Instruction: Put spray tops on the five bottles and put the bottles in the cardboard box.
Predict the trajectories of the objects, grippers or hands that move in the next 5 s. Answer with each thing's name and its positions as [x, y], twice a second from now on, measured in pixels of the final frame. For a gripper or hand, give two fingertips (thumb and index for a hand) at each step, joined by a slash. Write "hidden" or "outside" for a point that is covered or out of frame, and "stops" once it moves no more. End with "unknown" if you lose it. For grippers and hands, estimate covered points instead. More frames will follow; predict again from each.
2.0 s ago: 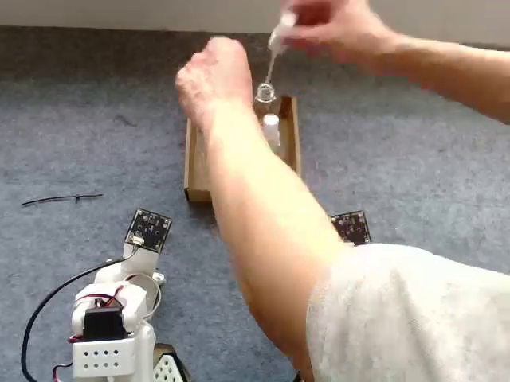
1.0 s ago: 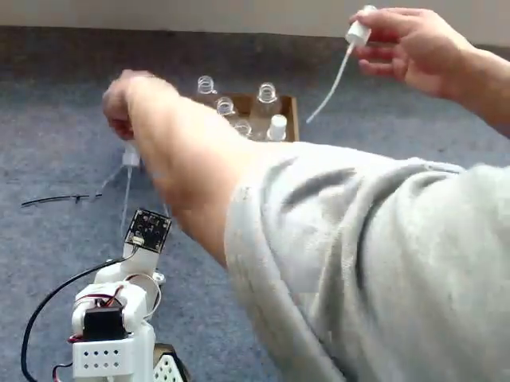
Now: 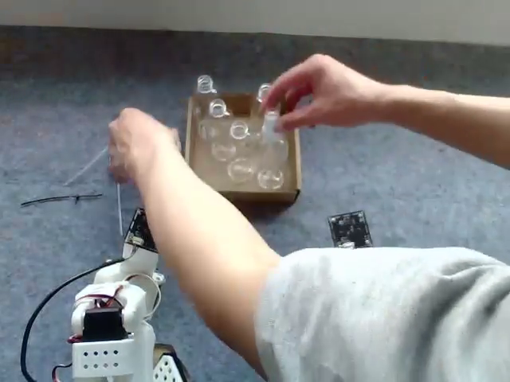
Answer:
white spray top: [271, 135] hidden [149, 170] stops
clear plastic bottle: [208, 109] hidden [208, 109] [209, 109] hidden [165, 114] [180, 216] [184, 214] [190, 218] [183, 227] [189, 244]
clear plastic bottle: [222, 131] hidden [222, 131] hidden hidden hidden [222, 208] [223, 207] [223, 211] [221, 222] [227, 233]
clear plastic bottle: [241, 151] hidden [240, 153] hidden hidden hidden hidden hidden hidden [278, 229] [280, 229]
clear plastic bottle: [265, 116] [264, 115] [253, 119] [253, 118] [331, 111] [301, 166] [312, 218] [310, 215] [315, 208] [321, 196] [325, 192]
clear plastic bottle: [272, 159] [274, 159] [271, 157] [269, 139] [344, 134] [320, 195] hidden hidden hidden [298, 265] [299, 265]
hand on the left: [177, 143]/[159, 151] [275, 16]/[261, 11] [226, 64]/[170, 54] [249, 99]/[215, 70] [225, 97]/[204, 76] [187, 80]/[166, 73] [199, 171]/[181, 163] [198, 170]/[179, 163] [202, 174]/[184, 171] [207, 170]/[187, 184] [198, 191]/[178, 216]
hand on the right: [278, 125]/[262, 109] outside [275, 168]/[250, 129] [268, 150]/[245, 90] [332, 111]/[319, 95] [320, 178]/[288, 161] [306, 234]/[286, 196] [308, 222]/[287, 193] [300, 200]/[297, 182] [325, 183]/[338, 169] [333, 173]/[332, 155]

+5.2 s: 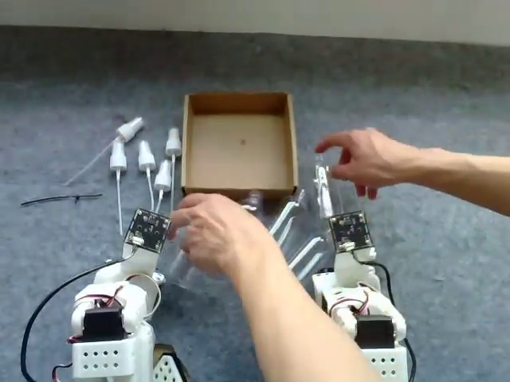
clear plastic bottle: [194, 253] [191, 249] [189, 245] stops

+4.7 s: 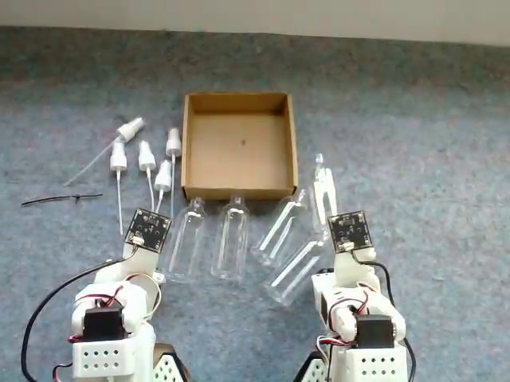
right gripper: [336, 266]/[344, 264] [336, 266]/[344, 264] [336, 266]/[344, 264] [336, 266]/[344, 264] [336, 266]/[344, 264] [336, 266]/[344, 264] [336, 266]/[344, 264] [336, 266]/[344, 264] [336, 265]/[345, 263] [336, 257]/[354, 255] [353, 235]/[384, 235]

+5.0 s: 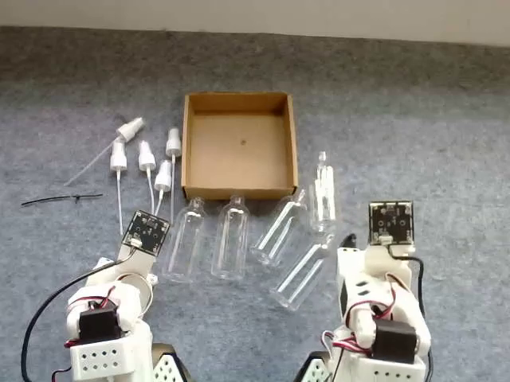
clear plastic bottle: [324, 193] [324, 193] [324, 193] [326, 193] [341, 189] [359, 178] [379, 180] [385, 208] [382, 221] stops
left gripper: [129, 263]/[135, 265] [129, 263]/[135, 265] [129, 263]/[135, 265] [129, 263]/[135, 265] [129, 263]/[135, 265] [113, 254]/[125, 258] [91, 238]/[111, 245] [104, 232]/[126, 239] [116, 230]/[139, 236] stops
right gripper: [353, 235]/[384, 235] [319, 200]/[353, 196] [301, 181]/[336, 175] [311, 182]/[343, 179] [325, 178]/[355, 176] [343, 166]/[372, 167] [363, 173]/[391, 175] [369, 205]/[396, 207] [363, 217]/[390, 217] [362, 217]/[390, 216] [364, 212]/[392, 212]

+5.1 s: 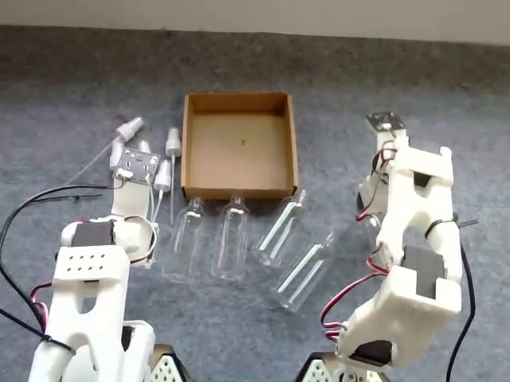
white spray top: [115, 142] [115, 142] [115, 142] [115, 142] [115, 142] hidden hidden hidden [144, 97] [218, 77] [274, 72]
clear plastic bottle: [382, 225] hidden hidden hidden hidden hidden hidden [335, 223] [283, 200] [266, 194] [270, 198]
left gripper: [118, 234]/[140, 239] [118, 234]/[140, 239] [112, 207]/[134, 212] [109, 153]/[133, 159] [109, 122]/[132, 129] [114, 125]/[131, 133] [104, 101]/[119, 107] [98, 65]/[117, 70] [128, 75]/[155, 83] [218, 52]/[248, 64] [277, 43]/[304, 56]
right gripper: [364, 212]/[392, 212] [379, 193]/[407, 194] [376, 208]/[406, 207] [368, 211]/[399, 207] [363, 213]/[394, 207] [363, 213]/[394, 207] [347, 213]/[380, 204] [306, 208]/[340, 193] [260, 195]/[294, 179] [243, 193]/[279, 175] [245, 198]/[283, 176]

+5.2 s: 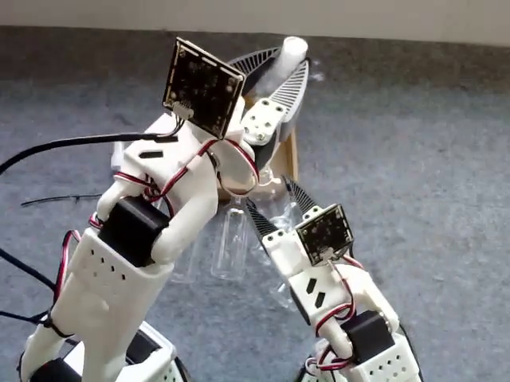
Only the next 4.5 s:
white spray top: [278, 77] [269, 65] [280, 86] [271, 111] [268, 133] [264, 156] [262, 168] [263, 169] [261, 173] [272, 160]
clear plastic bottle: [272, 200] [272, 200] [272, 200] [272, 200] [272, 200] [272, 200] [273, 200] [274, 200] [272, 202] [282, 189]
left gripper: [281, 49]/[308, 60] [269, 34]/[300, 47] [280, 56]/[308, 68] [267, 91]/[290, 100] [254, 101]/[276, 109] [241, 112]/[262, 119] [221, 112]/[244, 119] [228, 118]/[247, 126] [245, 123]/[265, 133] [226, 119]/[250, 134]
right gripper: [246, 199]/[284, 176] [245, 196]/[283, 176] [247, 199]/[284, 176] [247, 200]/[284, 176] [246, 198]/[284, 176] [246, 196]/[284, 175] [245, 195]/[284, 175] [247, 196]/[286, 177] [243, 198]/[282, 177] [256, 185]/[294, 166]

